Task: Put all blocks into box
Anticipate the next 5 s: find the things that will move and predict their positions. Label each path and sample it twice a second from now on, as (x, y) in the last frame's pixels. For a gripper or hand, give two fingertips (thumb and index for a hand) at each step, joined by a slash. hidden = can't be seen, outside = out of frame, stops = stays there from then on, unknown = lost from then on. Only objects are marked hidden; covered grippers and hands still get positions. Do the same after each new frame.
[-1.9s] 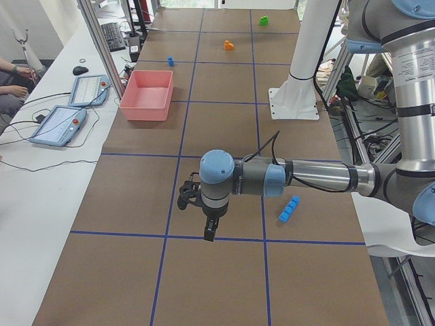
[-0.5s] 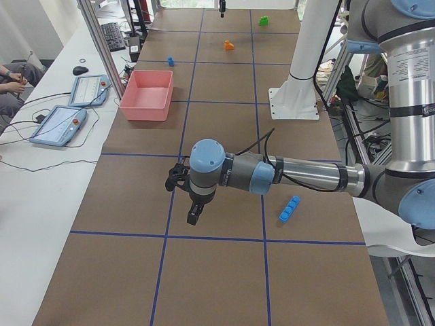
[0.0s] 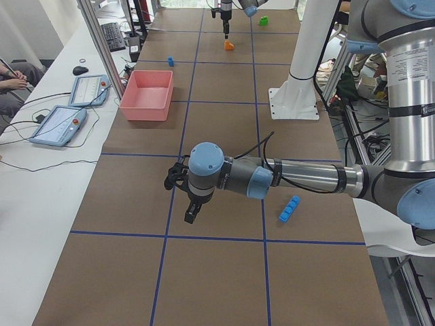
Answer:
orange block: (229, 46) (229, 46) (227, 45) (225, 45) (207, 47) (189, 54) (170, 62) (155, 68) (156, 73) (163, 84) (164, 85)
robot's left gripper: (191, 218)/(203, 197) (192, 218)/(203, 197) (192, 218)/(203, 196) (192, 218)/(204, 196) (194, 216)/(205, 195) (195, 217)/(205, 195) (194, 217)/(205, 195) (194, 216)/(205, 194) (193, 216)/(204, 194) (193, 214)/(204, 193) (198, 195)/(209, 175)
robot's right gripper: (227, 39)/(225, 34) (229, 47)/(228, 41) (230, 47)/(229, 45) (226, 46)/(225, 44) (208, 48)/(208, 46) (184, 55)/(185, 53) (161, 63)/(163, 61) (155, 71)/(157, 68) (159, 76)/(161, 73) (159, 77)/(163, 68) (158, 66)/(162, 58)

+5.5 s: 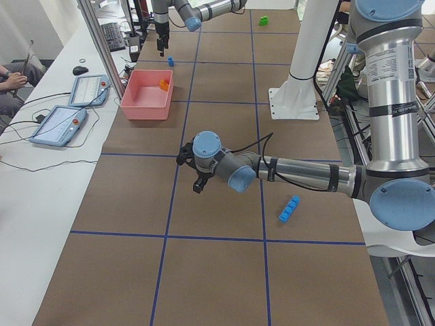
purple block: hidden hidden (223, 172) (223, 172) (222, 167) (221, 155) (215, 141) (188, 115) (153, 85) hidden hidden
robot's left gripper: (202, 187)/(213, 170) (208, 182)/(221, 168) (214, 182)/(226, 170) (218, 177)/(229, 166) (221, 173)/(226, 168) (221, 160)/(224, 155) (211, 132)/(211, 127) (187, 103)/(187, 97) (156, 90)/(156, 85) (141, 95)/(142, 91) (145, 97)/(147, 88)
robot's right gripper: (167, 52)/(170, 44) (191, 35)/(192, 28) (204, 28)/(204, 21) (205, 28)/(205, 21) (205, 28)/(205, 21) (204, 29)/(204, 22) (199, 32)/(199, 25) (189, 38)/(189, 30) (182, 43)/(182, 36) (179, 44)/(179, 37) (179, 44)/(179, 37)

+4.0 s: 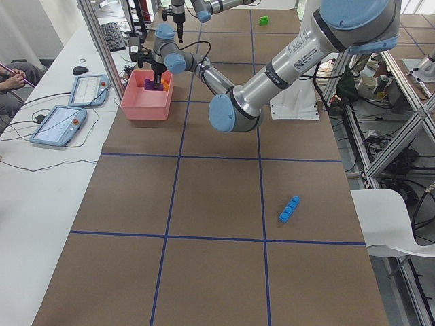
small blue block: hidden hidden hidden hidden hidden hidden hidden (163, 56) (155, 61) (148, 66) (151, 77)
robot's left gripper: (157, 90)/(157, 85) (142, 94)/(142, 90) (145, 97)/(147, 89) (149, 94)/(153, 83) (157, 110)/(164, 96) (165, 117)/(172, 103) (166, 118)/(173, 103) (171, 121)/(178, 107) (177, 126)/(183, 111) stops
robot's right gripper: (182, 43)/(182, 36) (179, 44)/(180, 37) (179, 44)/(179, 37) (175, 47)/(175, 39) (170, 55)/(170, 48) (171, 61)/(170, 54) (172, 62)/(171, 59) (162, 57)/(163, 55) (150, 52)/(153, 50) (145, 65)/(148, 62) (146, 70)/(151, 63)

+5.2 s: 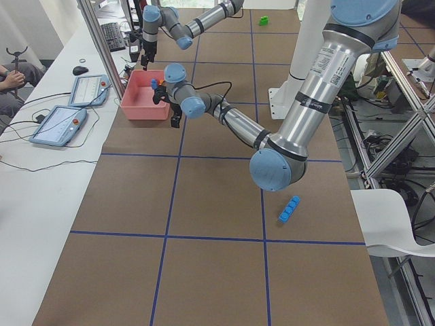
hand on the left: (22, 75)/(24, 79) (23, 76)/(25, 80) (24, 77)/(26, 81) (24, 79)/(26, 83) (24, 82)/(26, 86) (24, 83)/(26, 87) (25, 82)/(27, 86) (26, 81)/(28, 85) (26, 81)/(28, 86) stops
hand on the right: (12, 72)/(17, 75) (13, 72)/(18, 75) (13, 73)/(19, 75) (16, 73)/(21, 77) (20, 75)/(24, 79) (21, 75)/(25, 80) (20, 75)/(24, 79) (18, 74)/(23, 78) (19, 75)/(24, 79) (22, 77)/(26, 81) (24, 78)/(28, 82)
robot's left gripper: (178, 128)/(184, 113) (188, 138)/(195, 123) (210, 165)/(221, 150) (242, 199)/(254, 184) (269, 223)/(273, 203) (276, 214)/(268, 194) (279, 214)/(267, 196) (285, 219)/(274, 201) (285, 220)/(276, 203) (289, 221)/(281, 206) (291, 222)/(285, 210)
robot's right gripper: (146, 69)/(152, 61) (155, 55)/(161, 47) (176, 45)/(180, 37) (197, 33)/(199, 25) (203, 30)/(204, 23) (203, 29)/(204, 22) stops

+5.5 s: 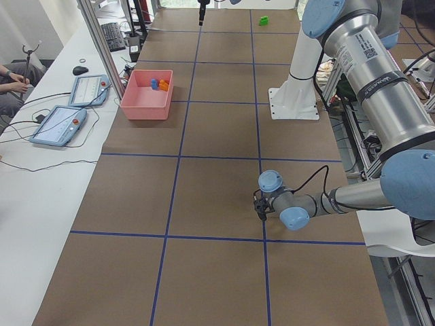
long blue block: hidden hidden hidden (274, 157) (259, 141) (231, 120) (204, 105) (180, 94) (156, 83) (151, 95) (153, 102)
robot's left gripper: (290, 220)/(287, 213) (289, 215)/(287, 209) (283, 192)/(282, 185) (274, 166)/(273, 159) (253, 145)/(253, 139) (220, 122)/(220, 116) (193, 99)/(192, 94) (165, 86)/(164, 81) (148, 82)/(147, 77) (151, 84)/(150, 80) (160, 83)/(157, 73)
robot's right gripper: (201, 26)/(202, 19) (202, 26)/(202, 19) (203, 26)/(204, 19) (213, 23)/(213, 16) (223, 20)/(222, 12) (224, 20)/(223, 12) (224, 21)/(223, 13) (225, 21)/(224, 13) (225, 19)/(223, 11) (229, 14)/(227, 8) (235, 14)/(233, 7)

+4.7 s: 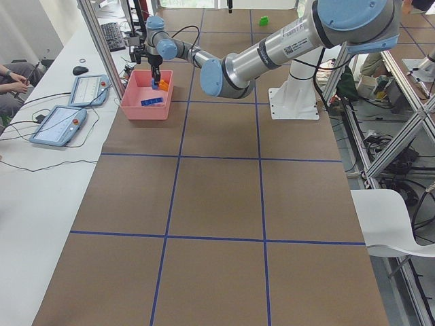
robot's left gripper: (155, 85)/(154, 80) (162, 81)/(160, 71) (172, 97)/(174, 87) (181, 130)/(188, 118) (184, 134)/(192, 122) stops
robot's right gripper: (231, 14)/(229, 7) (237, 13)/(236, 7) (247, 13)/(246, 8) (258, 16)/(255, 11) (266, 19)/(262, 14) (267, 20)/(263, 16) (264, 22)/(262, 20) (263, 23)/(260, 20) stops

